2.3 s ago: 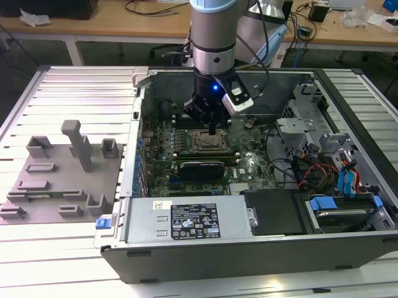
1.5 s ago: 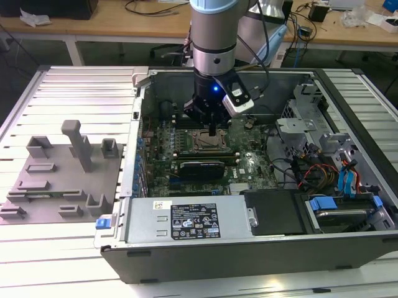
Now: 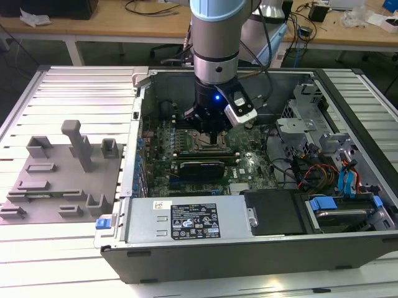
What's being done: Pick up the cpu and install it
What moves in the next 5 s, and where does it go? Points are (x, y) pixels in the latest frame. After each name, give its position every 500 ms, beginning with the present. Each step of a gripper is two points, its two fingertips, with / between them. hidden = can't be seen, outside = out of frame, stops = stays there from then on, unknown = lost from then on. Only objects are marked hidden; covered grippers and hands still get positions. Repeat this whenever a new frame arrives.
gripper: (213, 143)/(213, 143) (213, 146)/(213, 146) (209, 146)/(208, 146) (206, 146)/(206, 146) (205, 147)/(205, 147) (203, 147)/(203, 147) (202, 148)/(202, 148) (201, 149)/(201, 149) (197, 149)/(197, 149) (196, 150)/(196, 150) (196, 152)/(196, 152)

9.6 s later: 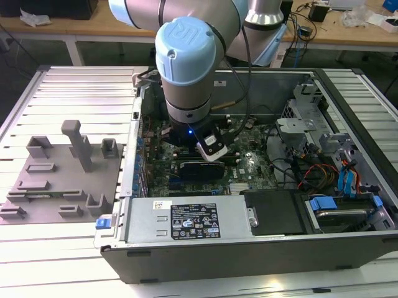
gripper: (192, 150)/(192, 150) (191, 150)/(191, 150) (191, 150)/(191, 150) (192, 147)/(191, 147) (192, 146)/(192, 146) (193, 150)/(193, 150) (201, 150)/(200, 150) (209, 147)/(208, 147) (210, 138)/(210, 138) (210, 134)/(210, 134) (210, 132)/(210, 132)

